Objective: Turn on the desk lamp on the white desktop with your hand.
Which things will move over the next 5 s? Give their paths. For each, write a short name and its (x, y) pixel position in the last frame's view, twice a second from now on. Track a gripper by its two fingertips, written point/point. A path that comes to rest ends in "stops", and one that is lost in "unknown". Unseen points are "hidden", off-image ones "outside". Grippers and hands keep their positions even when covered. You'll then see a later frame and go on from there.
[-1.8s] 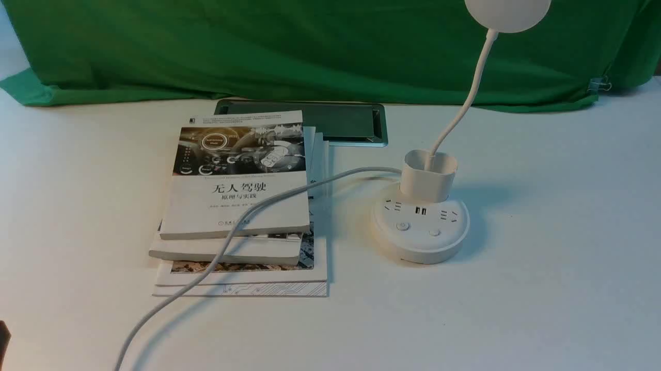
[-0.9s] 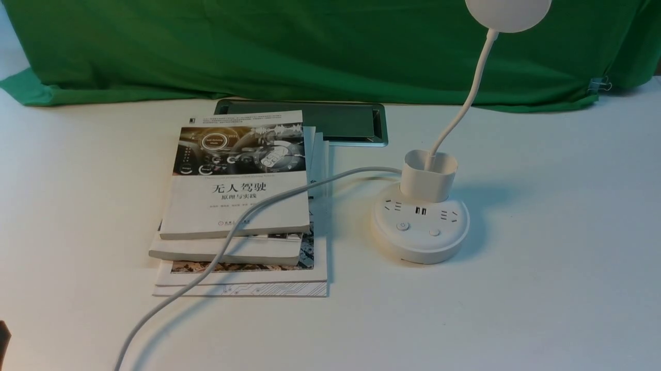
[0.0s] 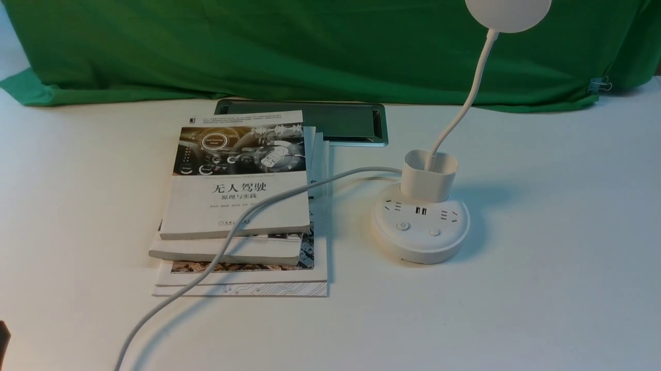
robot's right gripper: outside outside outside outside outside outside outside outside outside (505, 229)/(506, 227) (445, 221)/(447, 219)

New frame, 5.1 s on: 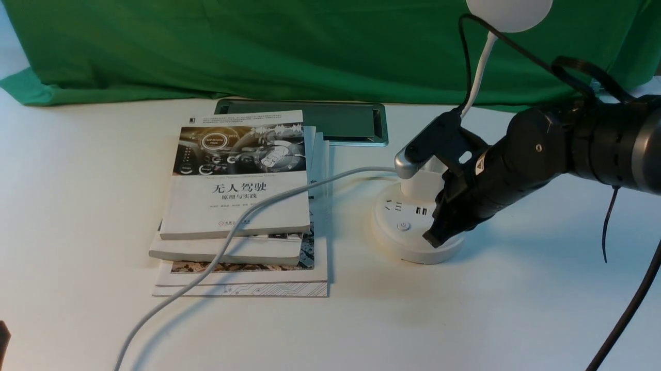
robot's right gripper: (439, 217)/(441, 216) (434, 222)/(436, 220) (434, 223)/(435, 221) (429, 223)/(431, 221) (436, 213)/(437, 212) (436, 227)/(437, 226) (433, 228)/(435, 227) (459, 177)/(461, 175) (561, 213)/(564, 211) outside outside

